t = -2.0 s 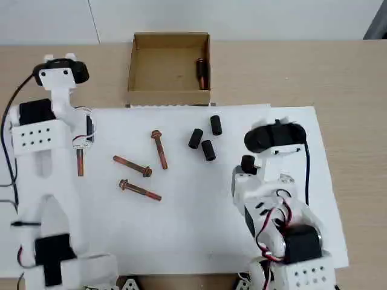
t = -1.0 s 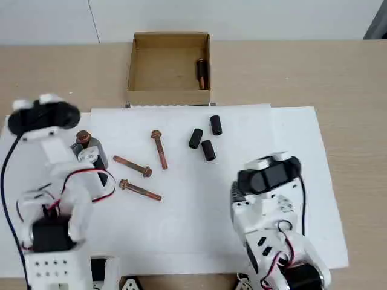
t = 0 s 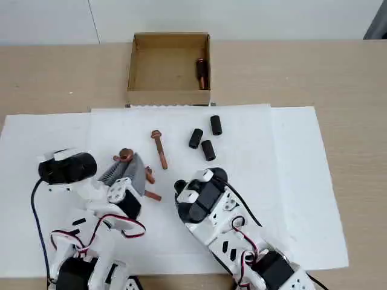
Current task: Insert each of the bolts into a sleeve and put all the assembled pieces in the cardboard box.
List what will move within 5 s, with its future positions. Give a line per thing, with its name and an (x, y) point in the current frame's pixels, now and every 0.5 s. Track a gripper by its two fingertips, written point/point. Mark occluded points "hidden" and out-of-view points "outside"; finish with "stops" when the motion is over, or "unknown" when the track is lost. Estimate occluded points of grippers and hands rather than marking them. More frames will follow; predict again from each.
copper flange bolt: (138, 167) (160, 169) (166, 173) (174, 183) (180, 190) (182, 192) (189, 193) (215, 186) (222, 178) (216, 138) (205, 95)
black cylindrical sleeve: (183, 189) (181, 190) (181, 190) (181, 191) (181, 191) (181, 191) (186, 189) (214, 182) (221, 177) (215, 136) (204, 92)
left gripper: (125, 159)/(135, 154) (147, 161)/(158, 155) (154, 164)/(164, 158) (163, 174)/(173, 170) (165, 178)/(176, 174) (157, 171)/(171, 169) (146, 164)/(161, 164) (122, 159)/(131, 158) (119, 159)/(126, 159) stops
right gripper: (177, 194)/(190, 185) (175, 195)/(187, 186) (175, 195)/(187, 187) (175, 196)/(187, 187) (175, 196)/(187, 187) (175, 195)/(187, 186) (180, 193)/(193, 185) (207, 184)/(221, 178) (213, 178)/(228, 174) (208, 139)/(222, 135) (198, 96)/(211, 92)

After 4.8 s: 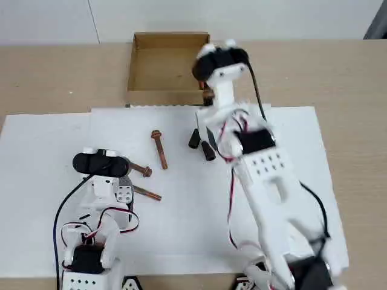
copper flange bolt: (211, 109) (195, 73) (190, 69) stops
black cylindrical sleeve: (210, 107) (195, 71) (190, 71) hidden hidden hidden hidden (190, 76) stops
right gripper: (204, 111)/(218, 106) (189, 74)/(202, 70) (184, 74)/(196, 69) (182, 74)/(197, 69) (186, 85)/(201, 81) (190, 98)/(206, 94) (196, 112)/(211, 109) (201, 124)/(217, 122) (207, 126)/(223, 124) (208, 128)/(224, 126) (208, 129)/(223, 128)

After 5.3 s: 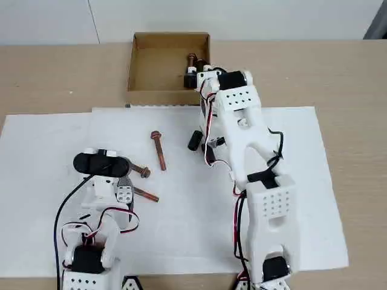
black cylindrical sleeve: hidden hidden hidden hidden hidden hidden (267, 165) (275, 179) stops
left gripper: (120, 159)/(126, 159) (120, 159)/(126, 159) (120, 159)/(126, 159) (120, 159)/(126, 159) (120, 159)/(126, 159) (117, 159)/(124, 159) (106, 158)/(113, 158) (92, 155)/(100, 155) (113, 141)/(123, 142) (134, 137)/(145, 138) (144, 137)/(158, 138)
right gripper: (209, 130)/(223, 129) (209, 132)/(222, 130) (210, 133)/(221, 131) (216, 128)/(228, 126) (223, 121)/(236, 120) (234, 124)/(248, 123) (259, 167)/(275, 167) (267, 181)/(282, 182) stops

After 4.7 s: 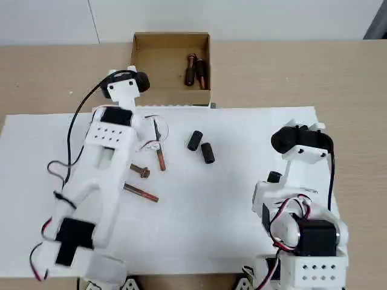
black cylindrical sleeve: (273, 181) (273, 181) (276, 182) (278, 181) (280, 179) (282, 178) (285, 182) (284, 186) (264, 178) (225, 176) hidden
copper flange bolt: (159, 150) (159, 150) (159, 150) (159, 143) (159, 124) (158, 103) (149, 89) (134, 104) (130, 133) (140, 140) (159, 145)
left gripper: (141, 137)/(153, 138) (146, 137)/(162, 138) (150, 139)/(161, 139) (153, 133)/(161, 132) (154, 114)/(162, 113) (153, 91)/(161, 90) (145, 73)/(153, 73) (129, 87)/(138, 87) (119, 114)/(130, 111) (128, 126)/(139, 122) (147, 135)/(158, 131)
right gripper: (265, 182)/(281, 184) (265, 182)/(281, 184) (268, 183)/(283, 186) (270, 182)/(286, 186) (272, 179)/(287, 183) (274, 179)/(289, 182) (275, 182)/(291, 185) (274, 183)/(291, 185) (254, 179)/(271, 177) (216, 179)/(232, 174) (191, 183)/(205, 175)

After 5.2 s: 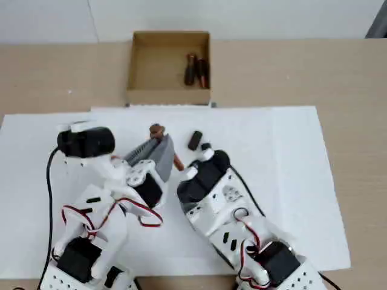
black cylindrical sleeve: hidden hidden hidden hidden hidden hidden hidden hidden (210, 93) (193, 73) (187, 71)
copper flange bolt: (169, 149) (176, 157) (181, 166) (186, 175) hidden hidden hidden hidden (211, 95) (194, 74) (187, 71)
left gripper: (157, 138)/(168, 135) (166, 148)/(176, 144) (170, 157)/(181, 153) (178, 168)/(188, 165) (183, 173)/(192, 170) (146, 146)/(175, 150) (130, 154)/(153, 157) (115, 163)/(130, 164) (103, 170)/(113, 170) stops
right gripper: (184, 184)/(198, 175) (182, 185)/(196, 176) (182, 184)/(196, 175) (182, 184)/(196, 175) (182, 184)/(195, 175) (182, 184)/(195, 175) (191, 156)/(205, 148) (201, 127)/(215, 122) (203, 97)/(217, 93) (188, 77)/(200, 72) (181, 75)/(193, 70)

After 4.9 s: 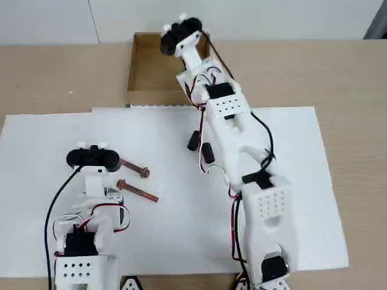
black cylindrical sleeve: (187, 71) hidden (181, 76) stops
right gripper: (182, 75)/(193, 70) (179, 76)/(192, 71) (181, 70)/(197, 64) (189, 66)/(207, 60) (193, 91)/(210, 87) (197, 112)/(214, 109) (194, 130)/(211, 127) (192, 137)/(208, 136) (190, 138)/(206, 137) (188, 138)/(204, 138) (189, 139)/(202, 139)

